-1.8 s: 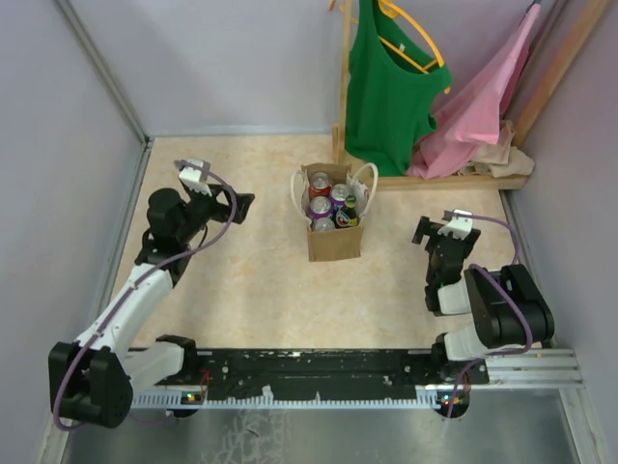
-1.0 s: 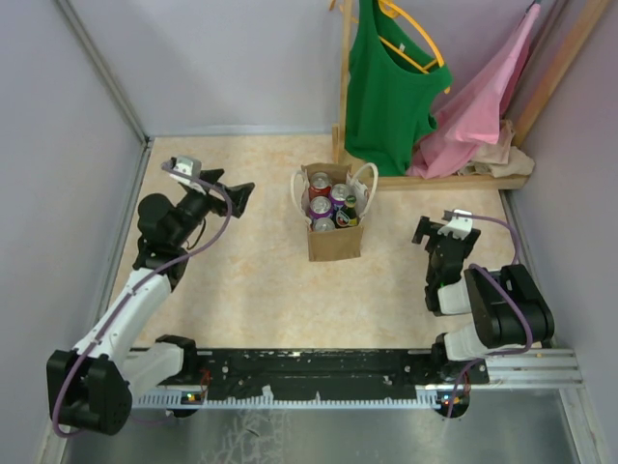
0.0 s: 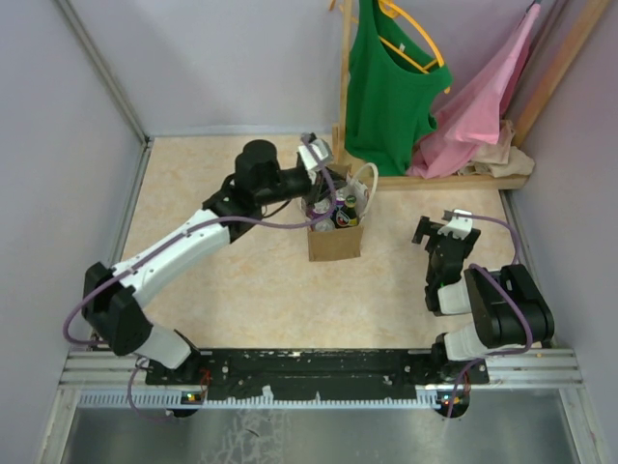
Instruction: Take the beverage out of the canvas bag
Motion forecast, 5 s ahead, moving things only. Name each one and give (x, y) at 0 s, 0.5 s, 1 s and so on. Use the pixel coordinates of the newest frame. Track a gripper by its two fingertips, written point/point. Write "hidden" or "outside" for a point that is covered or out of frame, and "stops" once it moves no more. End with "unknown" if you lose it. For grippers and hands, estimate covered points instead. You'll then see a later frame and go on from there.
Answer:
robot's left gripper: (344, 179)/(346, 182) (338, 195)/(340, 198) (326, 209)/(329, 212) (326, 221)/(331, 230) (325, 216)/(339, 239) (327, 218)/(341, 238) (322, 219)/(338, 239) (322, 223)/(338, 242) stops

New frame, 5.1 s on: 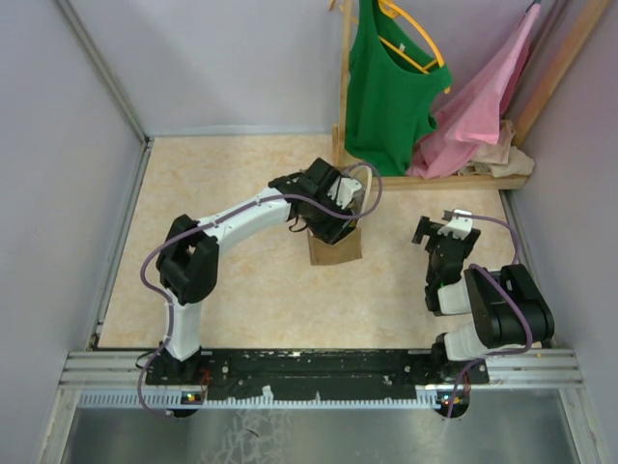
red cola can: hidden hidden hidden hidden (316, 237) (316, 227) (317, 198) (302, 163) (245, 159) (246, 195) (254, 200)
green glass bottle: (349, 217) (349, 217) (339, 221) stops
robot's left gripper: (323, 229)/(338, 244) (323, 228)/(337, 243) (308, 227)/(328, 247) (309, 230)/(324, 245) (309, 226)/(324, 242) (312, 208)/(326, 226) (316, 174)/(331, 194) (290, 143)/(309, 162) (232, 131)/(255, 144) (234, 184)/(256, 193) (247, 190)/(267, 198)

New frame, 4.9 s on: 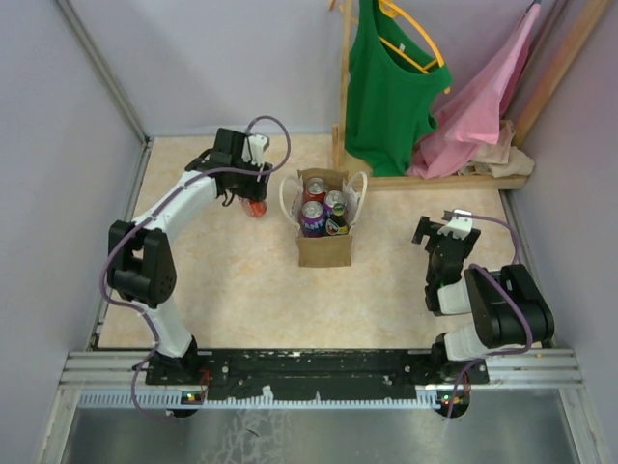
robot's left gripper: (245, 188)/(265, 196) (255, 190)/(274, 197) (256, 190)/(275, 196) (255, 185)/(278, 192) (251, 175)/(276, 184) (263, 134)/(291, 155) (315, 182)/(332, 206) (309, 191)/(327, 215) (303, 198)/(321, 221) (306, 200)/(323, 222) (307, 203)/(322, 222)

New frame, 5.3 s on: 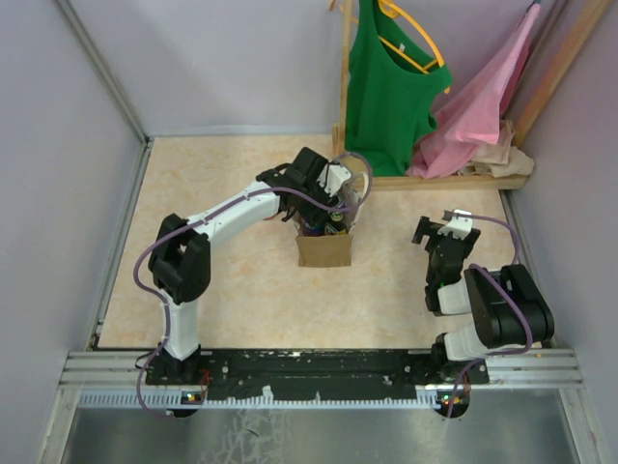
purple soda can: (313, 219) (313, 213) (320, 189) (320, 163) (277, 154) (225, 167) (227, 192) (228, 206) stops
robot's left gripper: (308, 205)/(321, 221) (305, 197)/(319, 214) (310, 172)/(324, 190) (311, 142)/(326, 162) (264, 119)/(284, 134) (209, 155)/(231, 162) (215, 183)/(236, 189) (216, 193)/(236, 198) (212, 192)/(238, 198) (209, 174)/(237, 181) (259, 143)/(285, 166)

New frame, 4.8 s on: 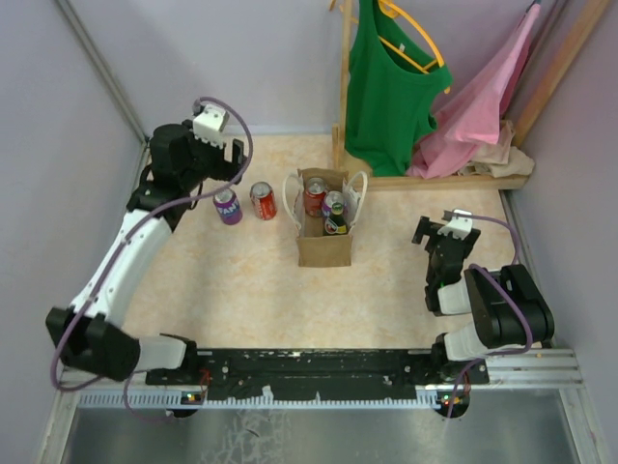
green glass bottle: (336, 221) (336, 221) (336, 221) (336, 221) (336, 221) (336, 221) (335, 221) (334, 219) (330, 215) (328, 188) (300, 137)
robot's left gripper: (217, 146)/(248, 159) (293, 175)/(312, 202) (323, 197)/(335, 223) (326, 192)/(339, 214) (330, 197)/(341, 215) (335, 201)/(343, 214) (338, 204)/(343, 213) (338, 203)/(343, 211) (334, 197)/(339, 204) (328, 162)/(335, 170) (296, 108)/(307, 117)

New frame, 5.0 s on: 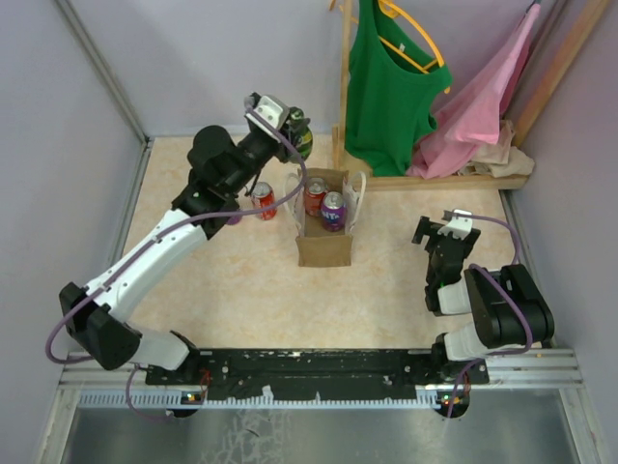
green glass bottle: (299, 136) (229, 158) (250, 209) (256, 236) (260, 232) stops
robot's left gripper: (295, 108)/(306, 116) (225, 121)/(238, 125) (244, 179)/(255, 182) (249, 206)/(259, 209) (251, 205)/(261, 207) (244, 196)/(272, 203) (237, 176)/(270, 185) (269, 113)/(300, 135) (320, 160)/(343, 182) (324, 184)/(348, 200) (321, 189)/(347, 203)

